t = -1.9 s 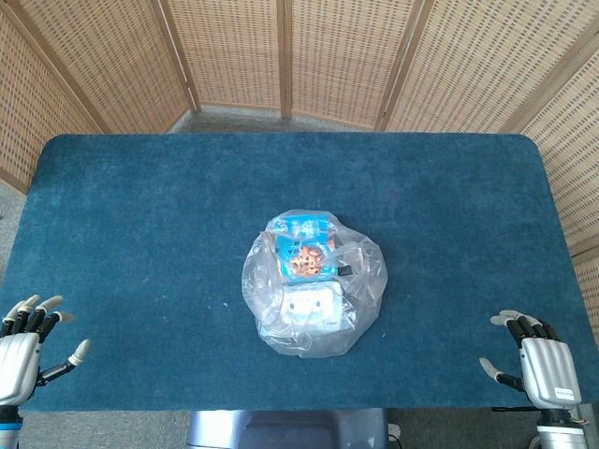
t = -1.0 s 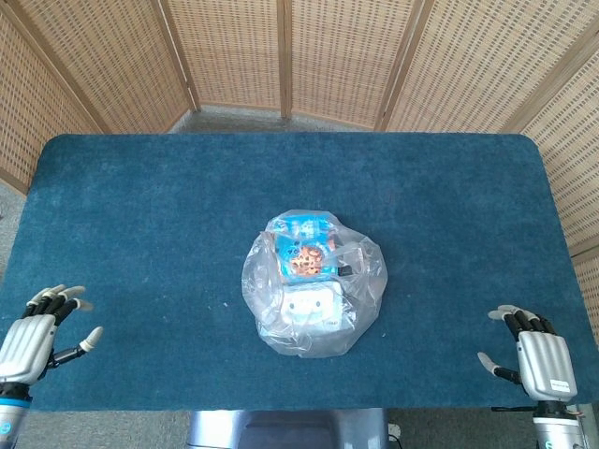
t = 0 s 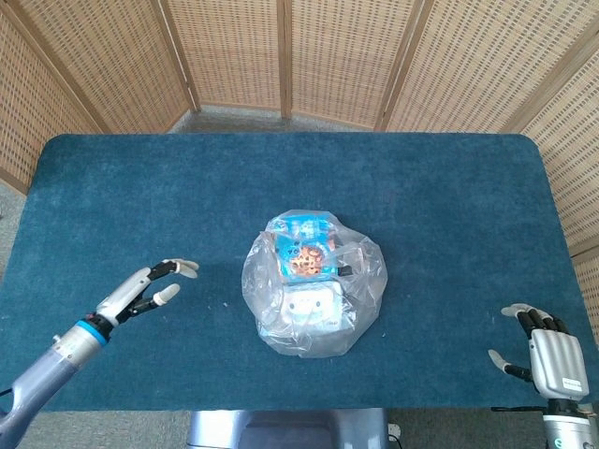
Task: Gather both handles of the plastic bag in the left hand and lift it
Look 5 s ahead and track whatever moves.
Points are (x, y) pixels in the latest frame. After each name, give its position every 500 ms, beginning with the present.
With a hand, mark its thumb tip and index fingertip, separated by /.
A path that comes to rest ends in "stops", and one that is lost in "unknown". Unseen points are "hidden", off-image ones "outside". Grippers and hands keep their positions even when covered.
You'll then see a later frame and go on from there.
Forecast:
left robot hand: (178, 286)/(198, 267) (213, 264)/(236, 254) (253, 255)/(271, 243) (276, 238)/(298, 239) (250, 215)/(294, 227) (256, 214)/(299, 229) (280, 224)/(311, 235) (290, 229)/(314, 235) (298, 209)/(328, 221) (279, 193)/(325, 210) (230, 184)/(286, 199)
right robot hand: (490, 351)/(502, 311) (493, 352)/(506, 311) (499, 354)/(514, 312) (504, 355)/(519, 315) (506, 355)/(522, 315) (507, 355)/(524, 314) (511, 356)/(529, 316) (513, 357)/(531, 316) (515, 359)/(535, 318) (517, 360)/(537, 319) (501, 342)/(517, 300)

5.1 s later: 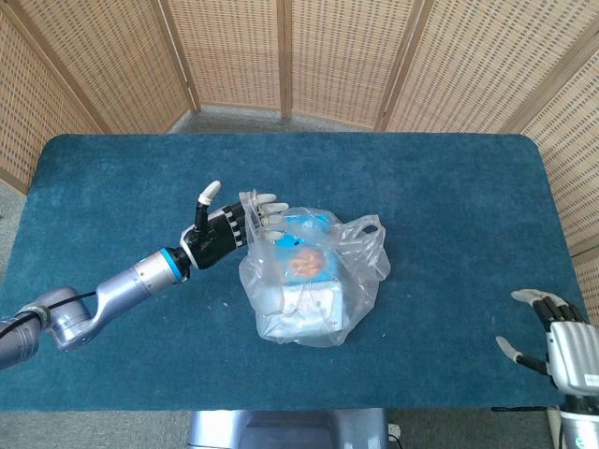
clear plastic bag of groceries: (312, 274) (310, 276) (309, 279) (310, 280) (310, 281) (311, 280) (311, 280) (311, 279) (314, 277) (320, 271) (322, 266)
left robot hand: (219, 182)/(276, 197) (221, 193)/(275, 209) (227, 204)/(277, 220) (235, 210)/(283, 225) (240, 211)/(287, 226) (245, 211)/(290, 226) (251, 207)/(296, 222) (253, 206)/(297, 221) (247, 203)/(292, 218) (238, 196)/(287, 210) (239, 196)/(288, 209)
right robot hand: (497, 338)/(512, 295) (456, 300)/(465, 256) (431, 272)/(436, 230) (408, 260)/(411, 219) (397, 249)/(398, 208) (383, 245)/(384, 203) (358, 247)/(357, 201) (345, 242)/(348, 195) (361, 226)/(371, 181) (378, 216)/(394, 169) (387, 213)/(403, 164)

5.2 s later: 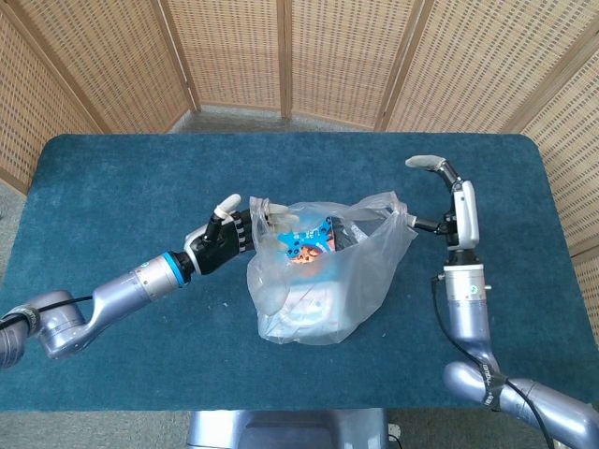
left robot hand: (240, 195)/(288, 209) (255, 200)/(302, 212) (270, 202)/(313, 214) (297, 208)/(334, 221) (317, 215)/(352, 228) (329, 211)/(364, 224) (334, 205)/(370, 221) (330, 196)/(368, 211) (323, 189)/(364, 203) (321, 185)/(365, 199) (321, 183)/(366, 197)
right robot hand: (390, 211)/(406, 163) (385, 209)/(395, 162) (379, 216)/(388, 166) (373, 218)/(380, 170) (368, 221)/(372, 172) (362, 229)/(368, 177) (361, 232)/(366, 179) (360, 235)/(365, 182) (363, 235)/(368, 184) (366, 232)/(374, 182) (374, 228)/(391, 169)

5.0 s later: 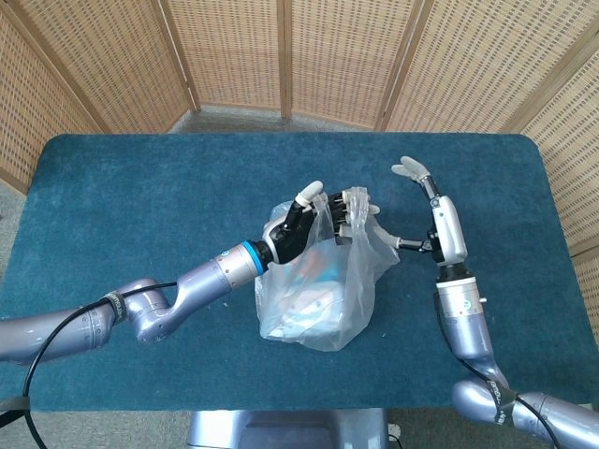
clear plastic bag of groceries: (321, 268) (320, 266) (318, 261) (315, 259) (312, 259) (311, 262) (312, 264) (310, 263) (307, 259) (307, 252) (311, 230)
left robot hand: (321, 183)/(366, 196) (310, 175)/(360, 188) (298, 165)/(355, 178) (291, 159)/(352, 174) (285, 154)/(343, 174) (292, 160)/(342, 187) (307, 166)/(356, 196) (313, 161)/(356, 196) (304, 149)/(339, 184) (302, 139)/(337, 175) (308, 123)/(345, 161)
right robot hand: (374, 228)/(392, 168) (392, 219)/(416, 161) (409, 217)/(436, 161) (421, 220)/(448, 165) (430, 224)/(458, 167) (433, 224)/(462, 168) (436, 224)/(466, 168) (439, 225)/(469, 169) (440, 225)/(470, 169) (439, 245)/(462, 189) (442, 268)/(457, 210)

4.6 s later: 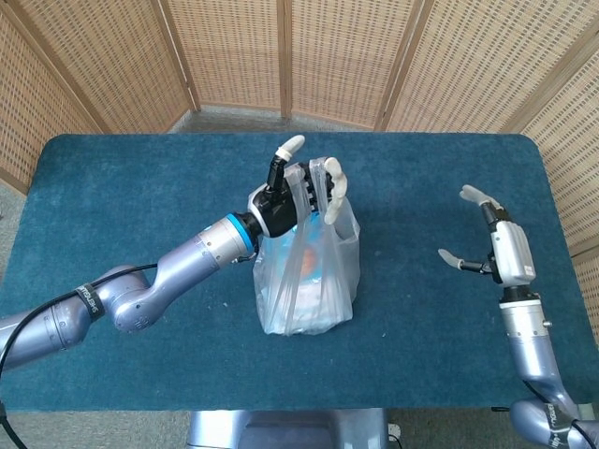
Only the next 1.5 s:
clear plastic bag of groceries: (307, 251) (312, 225) (319, 222) (327, 212)
left robot hand: (302, 138)/(338, 173) (309, 119)/(347, 158) (320, 102)/(358, 142) (340, 109)/(359, 141)
right robot hand: (439, 250)/(461, 194) (442, 272)/(456, 214) (447, 285)/(459, 226) (452, 288)/(465, 229)

